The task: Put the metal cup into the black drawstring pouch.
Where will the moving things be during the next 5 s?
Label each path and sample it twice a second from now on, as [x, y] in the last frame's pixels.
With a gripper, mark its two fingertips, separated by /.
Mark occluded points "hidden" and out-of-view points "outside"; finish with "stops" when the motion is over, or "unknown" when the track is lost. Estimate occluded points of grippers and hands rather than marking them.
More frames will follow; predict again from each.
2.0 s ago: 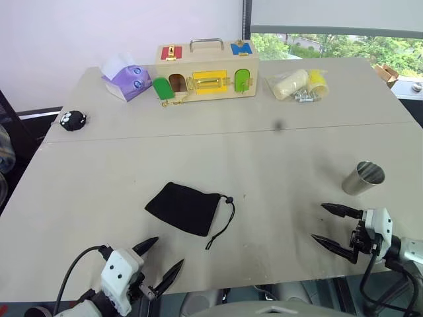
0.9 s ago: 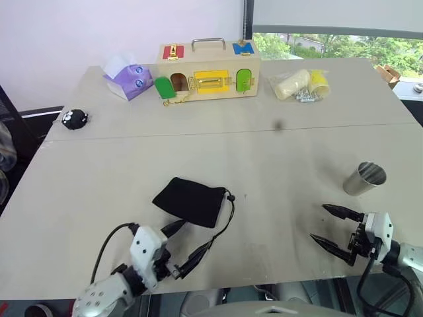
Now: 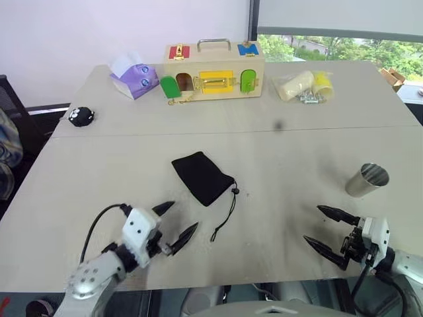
black drawstring pouch: [202, 178] [200, 180] [198, 176] [198, 160] [203, 150] [205, 149] [206, 148] [205, 148] [206, 148] [204, 147] [194, 146]
metal cup: [367, 180] [366, 180] [366, 180] [366, 180] [366, 180] [366, 180] [366, 180] [353, 173] [288, 135] [232, 144] [229, 152]
left gripper: [175, 201]/[199, 222] [202, 185]/[221, 207] [204, 192]/[208, 196] [204, 167]/[207, 170] [201, 151]/[204, 153] [201, 149]/[204, 151] [201, 147]/[204, 149] [199, 146]/[202, 148] [203, 148]/[205, 150] [207, 147]/[209, 149] [209, 147]/[212, 149]
right gripper: [317, 206]/[303, 236] [309, 209]/[297, 242] [310, 209]/[297, 242] [323, 171]/[305, 202] [341, 155]/[321, 184] [353, 162]/[331, 190] [364, 169]/[342, 195] [353, 175]/[347, 180] [288, 139]/[284, 143] [232, 148]/[228, 151] [227, 156]/[224, 158]

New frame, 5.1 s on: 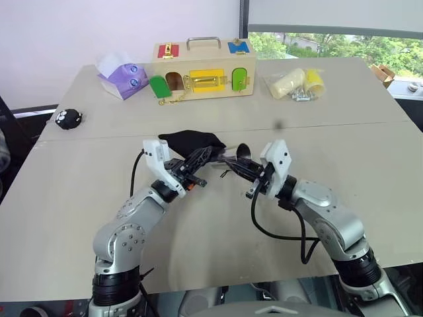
black drawstring pouch: [192, 145] [211, 141] [215, 140] [209, 145] [197, 143] [194, 139] [198, 142] [204, 142] [213, 138] [221, 139] [220, 143]
metal cup: [228, 153] [239, 131] [239, 125] [233, 139] [220, 137] [214, 133] [216, 137] [218, 143] hidden hidden [217, 145]
left gripper: [210, 147]/[212, 149] [209, 144]/[211, 146] [210, 139]/[213, 141] [210, 139]/[212, 141] [213, 139]/[216, 141] [214, 139]/[217, 141] [214, 138]/[216, 140] [214, 137]/[217, 139] [217, 136]/[220, 138] [217, 134]/[220, 136] [208, 131]/[210, 133]
right gripper: [226, 157]/[223, 159] [242, 128]/[239, 129] [246, 118]/[243, 117] [236, 133]/[233, 133] [223, 131]/[220, 132] [219, 126]/[216, 127] [218, 138]/[215, 141] [220, 148]/[217, 151] [219, 143]/[217, 147] [229, 138]/[223, 148] [258, 142]/[246, 162]

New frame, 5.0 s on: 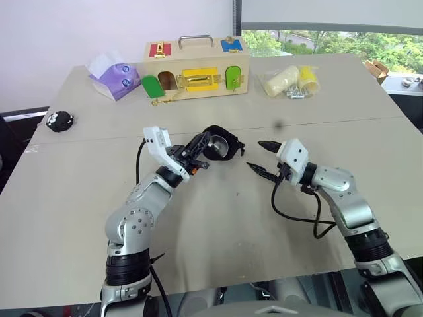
black drawstring pouch: [220, 143] [217, 143] [213, 142] [214, 147] [216, 140] [212, 136] [208, 134] [208, 137] [210, 141] [221, 150] [226, 149]
metal cup: [217, 145] [215, 145] [212, 144] [217, 147] [215, 141] [212, 139] [209, 138] [209, 139] hidden hidden hidden
left gripper: [208, 131]/[210, 133] [204, 130]/[207, 132] [199, 129]/[202, 131] [210, 137]/[216, 141] [219, 114]/[238, 127] [220, 112]/[240, 127] [215, 106]/[236, 121] [211, 107]/[229, 120] [214, 112]/[219, 117] [217, 127]/[223, 132] [202, 153]/[213, 161]
right gripper: [258, 142]/[246, 162] [255, 142]/[246, 154] [251, 136]/[247, 142] [245, 95]/[243, 99] [214, 75]/[212, 80] [207, 73]/[205, 78] [204, 69]/[202, 74] [203, 67]/[201, 72] [203, 55]/[201, 60] [252, 13]/[249, 17] [268, 76]/[259, 87]

